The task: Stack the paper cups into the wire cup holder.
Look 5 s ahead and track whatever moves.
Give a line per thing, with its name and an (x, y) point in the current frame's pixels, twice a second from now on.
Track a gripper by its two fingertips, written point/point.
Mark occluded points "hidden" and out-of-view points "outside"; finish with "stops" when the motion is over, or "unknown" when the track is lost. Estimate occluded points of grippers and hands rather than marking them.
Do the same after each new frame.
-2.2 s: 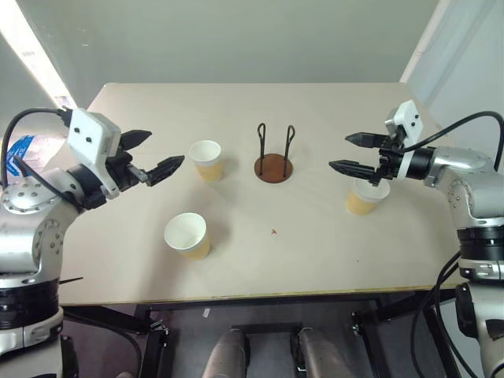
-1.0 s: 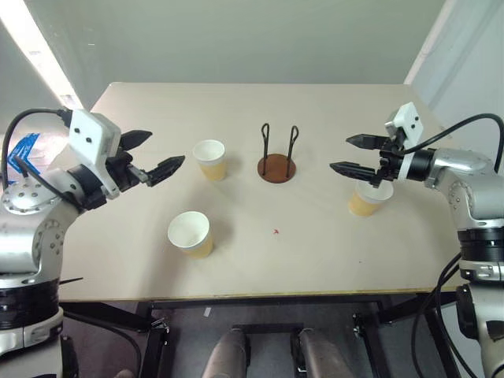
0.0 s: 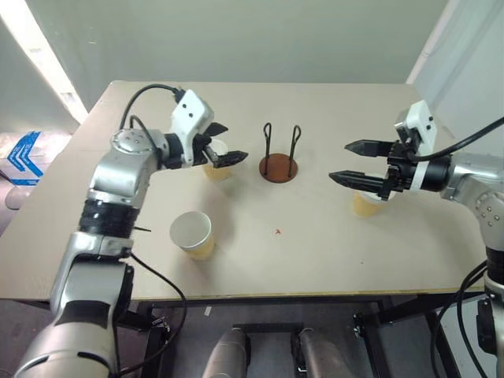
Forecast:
wire cup holder with wooden base: (280, 158) (283, 158) (288, 158) (290, 159) (295, 158) (307, 174) (313, 205) (306, 213) (303, 214) (301, 215) (299, 215)
yellow and white paper cup: (193, 235) (196, 234) (202, 233) (203, 233) (203, 233) (204, 234) (204, 233) (203, 232) (203, 232) (202, 233) (198, 235)
yellow and white paper cup: (373, 197) (376, 197) (383, 198) (384, 198) (385, 198) (387, 199) (387, 199) (385, 198) stops
yellow and white paper cup: (213, 160) (218, 159) (224, 158) (225, 158) (226, 158) (227, 158) (227, 158) (227, 158) (226, 158) (225, 159) (221, 159)
left gripper: (228, 129)/(248, 154) (252, 137)/(270, 160) (271, 141)/(287, 163) (280, 147)/(290, 161) (285, 153)/(288, 156) (296, 167)/(298, 170) (303, 196)/(304, 199) (294, 195)/(298, 216) (276, 177)/(281, 209) (248, 167)/(250, 203) (216, 191)/(210, 233)
right gripper: (344, 147)/(328, 175) (342, 145)/(326, 175) (345, 143)/(328, 173) (346, 143)/(329, 172) (350, 142)/(332, 173) (370, 143)/(353, 177) (392, 148)/(376, 186) (390, 147)/(373, 185) stops

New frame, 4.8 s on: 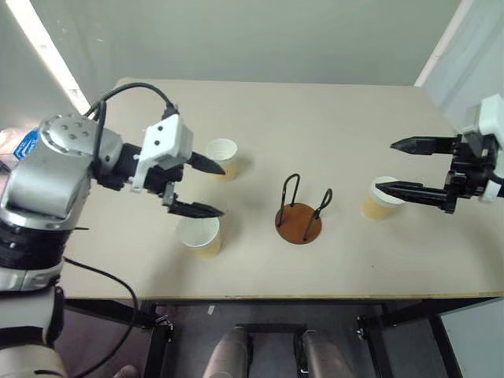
left gripper: (226, 173)/(224, 213) (201, 217)/(187, 262) (196, 229)/(180, 275) (191, 241)/(172, 288) (184, 246)/(165, 293) (187, 246)/(169, 292) (193, 263)/(169, 312) (194, 241)/(173, 288) (194, 234)/(177, 273) (196, 236)/(185, 264) (198, 238)/(192, 256)
right gripper: (390, 146)/(375, 185) (384, 146)/(373, 187) (370, 161)/(367, 206) (359, 183)/(367, 235) (358, 189)/(369, 243) (359, 193)/(371, 246) (362, 196)/(376, 249) (361, 195)/(375, 248) (358, 194)/(371, 247) (354, 194)/(366, 245) (350, 194)/(361, 244)

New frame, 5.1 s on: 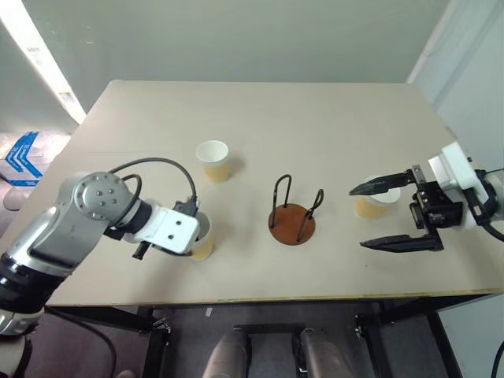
wire cup holder with wooden base: (294, 216) (295, 216) (296, 216) (299, 217) (303, 217) (305, 217) (304, 217) (301, 215) (296, 213) stops
yellow and white paper cup: (194, 235) (219, 192) (253, 154) (305, 149) (311, 175) (309, 203) (307, 208) (304, 206) (298, 205) stops
yellow and white paper cup: (377, 197) (378, 197) (380, 197) (385, 199) (389, 200) (391, 200) (391, 200) (386, 198) (371, 177) (338, 168) (314, 179)
yellow and white paper cup: (213, 161) (214, 161) (216, 160) (219, 160) (224, 160) (226, 159) (225, 159) (223, 160) (217, 160) stops
left gripper: (198, 239)/(193, 254) (219, 203)/(220, 210) (250, 164)/(255, 172) (299, 155)/(302, 168) (308, 169)/(307, 185) (326, 150)/(315, 179) (282, 129)/(282, 160) (244, 143)/(252, 173) (231, 160)/(235, 189) (228, 169)/(230, 197) (228, 171)/(230, 198)
right gripper: (349, 194)/(360, 244) (345, 181)/(351, 226) (348, 167)/(349, 209) (374, 164)/(369, 207) (382, 164)/(370, 206) (388, 167)/(371, 204) (391, 178)/(381, 212) (389, 194)/(384, 214) (381, 182)/(373, 193) (350, 174)/(342, 186) (322, 182)/(320, 196)

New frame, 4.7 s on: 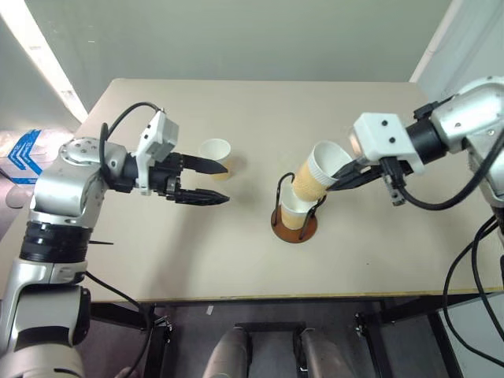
wire cup holder with wooden base: (295, 214) (296, 214) (297, 214) (298, 215) (300, 215) (302, 215) (304, 214) (304, 214) (306, 215) stops
yellow and white paper cup: (298, 206) (298, 206) (299, 206) (301, 207) (303, 207) (305, 207) (307, 206) (307, 206) (310, 207) (312, 208) (314, 208)
yellow and white paper cup: (320, 171) (310, 184) (303, 197) (303, 203) (305, 203) (307, 203) (309, 202) (309, 202) (311, 203) (314, 203) (316, 204)
yellow and white paper cup: (216, 160) (216, 160) (216, 160) (218, 159) (226, 155) (244, 142) (261, 129) (309, 142) (313, 169) (318, 183) (320, 194)
left gripper: (228, 171)/(230, 198) (228, 171)/(230, 198) (224, 152)/(230, 181) (217, 143)/(219, 166) (225, 150)/(225, 163) (243, 146)/(245, 157) (261, 143)/(265, 150) (302, 152)/(307, 164) (305, 174)/(307, 188) (336, 150)/(324, 182) (343, 133)/(326, 175)
right gripper: (332, 178)/(326, 190) (316, 184)/(316, 200) (309, 159)/(311, 185) (319, 135)/(314, 163) (333, 139)/(327, 167) (351, 148)/(346, 183) (369, 158)/(365, 199) (383, 156)/(379, 200) (394, 148)/(386, 193) (399, 143)/(388, 187) (401, 135)/(388, 177)

